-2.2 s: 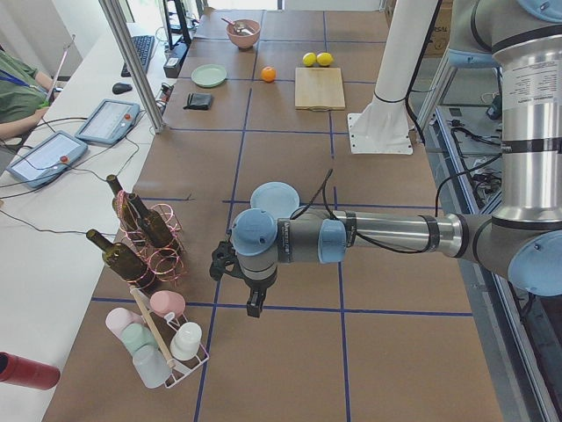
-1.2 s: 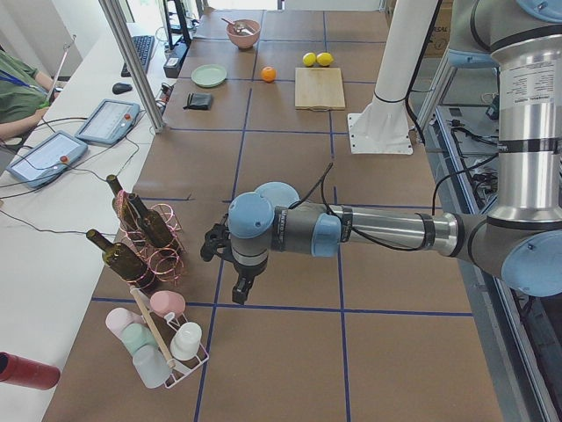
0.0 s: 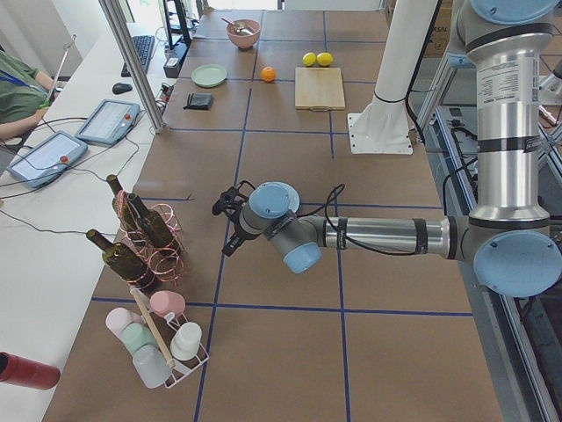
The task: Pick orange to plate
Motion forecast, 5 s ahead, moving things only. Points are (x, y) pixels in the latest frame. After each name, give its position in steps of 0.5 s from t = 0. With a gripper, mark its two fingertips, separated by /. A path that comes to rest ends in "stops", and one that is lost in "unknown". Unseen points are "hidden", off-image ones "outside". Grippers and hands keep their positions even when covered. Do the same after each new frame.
light blue plate: (275, 200) (275, 200) (275, 200) (275, 200) (272, 189) (264, 161) (258, 138) (262, 134) (266, 130) stops
robot's left gripper: (230, 248)/(247, 227) (253, 235)/(259, 216) (266, 230)/(268, 217) (268, 228)/(271, 217) (270, 220)/(270, 218) (267, 192)/(267, 192) (256, 149)/(256, 149) (264, 141)/(264, 141) (265, 143)/(266, 140) (255, 147)/(261, 132) (218, 176)/(232, 160)

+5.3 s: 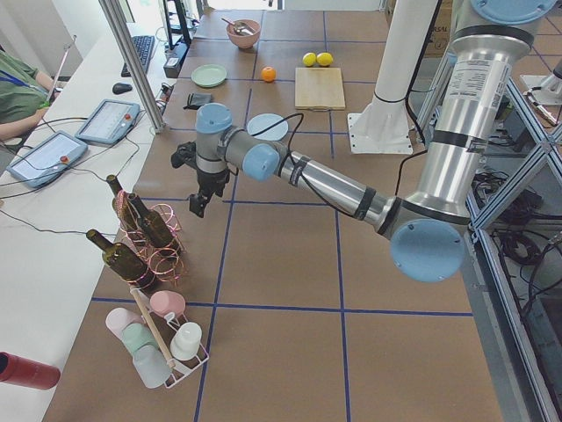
orange fruit: (268, 74) (268, 74) (268, 74) (268, 74) (268, 74) (268, 74) (268, 74) (266, 75) (263, 92) (260, 112) (263, 119)
robot's left gripper: (201, 216)/(219, 197) (208, 302)/(225, 273) (226, 320)/(241, 288) (227, 319)/(242, 287) stops
robot's right gripper: (269, 9)/(264, 4) (258, 25)/(253, 18) (263, 55)/(260, 47) (268, 71)/(265, 62) (269, 76)/(266, 66) (269, 79)/(266, 69) (270, 82)/(267, 72) (268, 84)/(265, 75) (264, 96)/(263, 88) (260, 121)/(262, 110) (264, 133)/(266, 122)

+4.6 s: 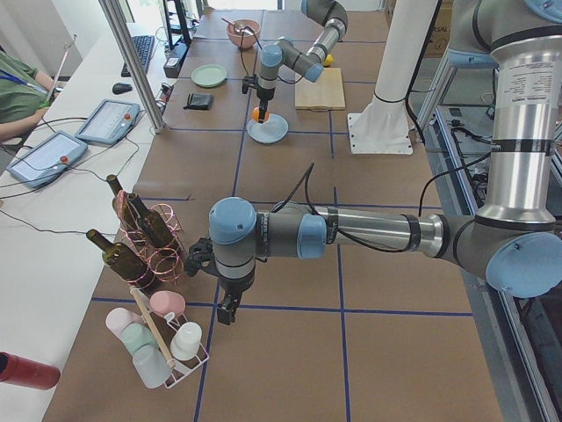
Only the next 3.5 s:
orange fruit: (260, 114) (263, 120) (266, 126) stops
robot's left gripper: (231, 318)/(246, 287) (231, 318)/(246, 287) (232, 319)/(247, 288) (235, 322)/(249, 290) (243, 315)/(255, 282) stops
robot's right gripper: (260, 123)/(262, 113) (265, 134)/(267, 122) (266, 134)/(267, 122) (255, 122)/(257, 109) (240, 82)/(239, 71) (240, 36)/(236, 27) (262, 15)/(260, 6) (277, 12)/(274, 5)

